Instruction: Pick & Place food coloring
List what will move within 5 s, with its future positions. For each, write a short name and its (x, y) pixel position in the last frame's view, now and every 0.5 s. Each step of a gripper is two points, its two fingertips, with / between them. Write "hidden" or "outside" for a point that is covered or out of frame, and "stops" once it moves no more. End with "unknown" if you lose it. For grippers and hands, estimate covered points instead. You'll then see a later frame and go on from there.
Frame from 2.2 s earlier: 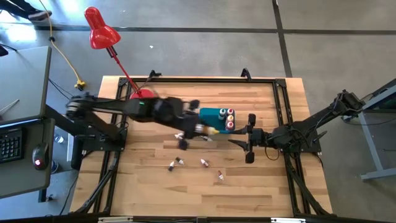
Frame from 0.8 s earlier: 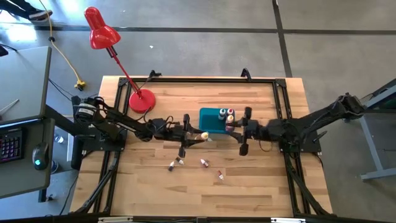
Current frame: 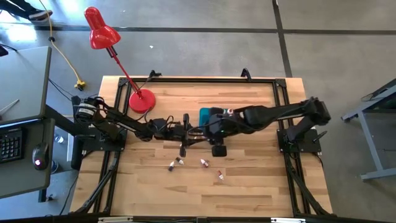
robot's left gripper: (205, 134)/(205, 140) (205, 133)/(205, 139) (205, 133)/(205, 139) (205, 132)/(205, 138) (205, 132)/(205, 138) (205, 132)/(205, 138) (205, 132)/(205, 138) (205, 132)/(205, 138) (205, 129)/(205, 136) (203, 123)/(205, 133) (203, 123)/(205, 134)
robot's right gripper: (204, 138)/(204, 132) (204, 137)/(204, 131) (206, 136)/(206, 130) (206, 138)/(206, 132) (205, 137)/(205, 131) (205, 138)/(204, 130) (204, 137)/(203, 127) (205, 136)/(204, 130) (207, 135)/(207, 130) (216, 130)/(216, 125) (223, 115)/(224, 111)

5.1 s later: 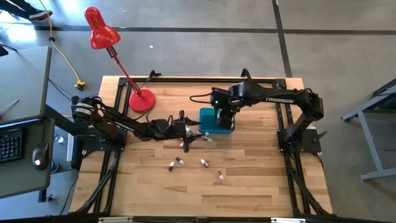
robot's left gripper: (203, 123)/(205, 134) (202, 124)/(204, 135) (202, 124)/(204, 134) (202, 124)/(204, 135) (202, 124)/(204, 135) (202, 124)/(204, 135) (202, 124)/(204, 135) (200, 121)/(203, 130) (207, 121)/(207, 122) (212, 118)/(212, 118) (216, 118)/(216, 118)
robot's right gripper: (223, 115)/(225, 110) (222, 117)/(224, 113) (223, 124)/(223, 119) (223, 120)/(221, 116) (227, 119)/(224, 116) (226, 118)/(223, 114) (226, 118)/(224, 114) (230, 117)/(228, 113) (238, 114)/(238, 113) (231, 116)/(231, 115) (233, 116)/(233, 116)

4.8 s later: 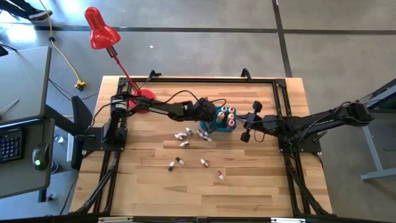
robot's left gripper: (216, 116)/(216, 116) (216, 118)/(216, 118) (219, 118)/(219, 118) (212, 119)/(212, 119) (181, 126)/(181, 126) (164, 138)/(164, 138) stops
robot's right gripper: (234, 116)/(234, 116) (233, 115)/(233, 115) (233, 116)/(233, 116) (230, 122)/(230, 122) (221, 133)/(221, 129) (213, 150)/(215, 145) (217, 181)/(219, 176) (220, 174)/(223, 170) (220, 174)/(222, 170) (215, 167)/(216, 166) (207, 119)/(208, 117)

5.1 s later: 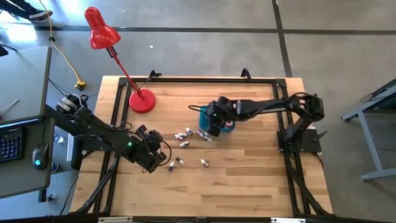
small green food coloring bottle: (179, 160) (179, 160) (179, 160) (179, 160) (179, 160) hidden hidden hidden hidden hidden (207, 116)
robot's left gripper: (163, 139)/(163, 139) (163, 139)/(163, 139) (163, 142)/(164, 143) (176, 153)/(176, 160) (179, 154)/(178, 161) (183, 157)/(181, 163) (184, 157)/(181, 163) (192, 154)/(191, 156) (212, 113)/(213, 117) (210, 112)/(212, 117) (195, 104)/(195, 112)
robot's right gripper: (209, 118)/(210, 116) (209, 120)/(211, 115) (200, 121)/(201, 115) (208, 142)/(208, 136) (225, 144)/(226, 138) (226, 151)/(226, 146) (235, 148)/(234, 143) (233, 147)/(233, 141) (233, 146)/(233, 141) (233, 146)/(233, 141) (233, 137)/(234, 132)

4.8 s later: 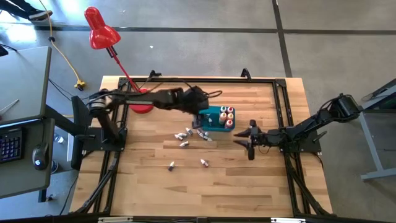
robot's left gripper: (207, 109)/(208, 116) (170, 112)/(171, 120) (164, 154)/(168, 159) (171, 163)/(175, 167) (171, 161)/(173, 164) (191, 144)/(192, 147) (208, 115)/(209, 118) (208, 113)/(210, 119) (184, 119)/(185, 127) (182, 139)/(183, 146) (184, 141)/(185, 148)

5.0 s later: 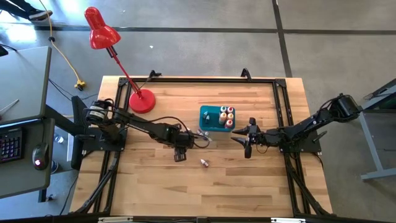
robot's left gripper: (184, 141)/(185, 148) (185, 142)/(186, 148) (200, 135)/(200, 137) (207, 112)/(209, 116) (201, 106)/(203, 112) (183, 123)/(184, 130) (180, 133)/(181, 140) (179, 135)/(179, 141) (180, 137)/(181, 140) (199, 128)/(199, 130) (208, 113)/(209, 116)
robot's right gripper: (231, 138)/(232, 133) (231, 138)/(232, 133) (231, 137)/(232, 132) (231, 137)/(232, 132) (230, 137)/(231, 132) (214, 146)/(215, 140) (210, 150)/(210, 144) stops

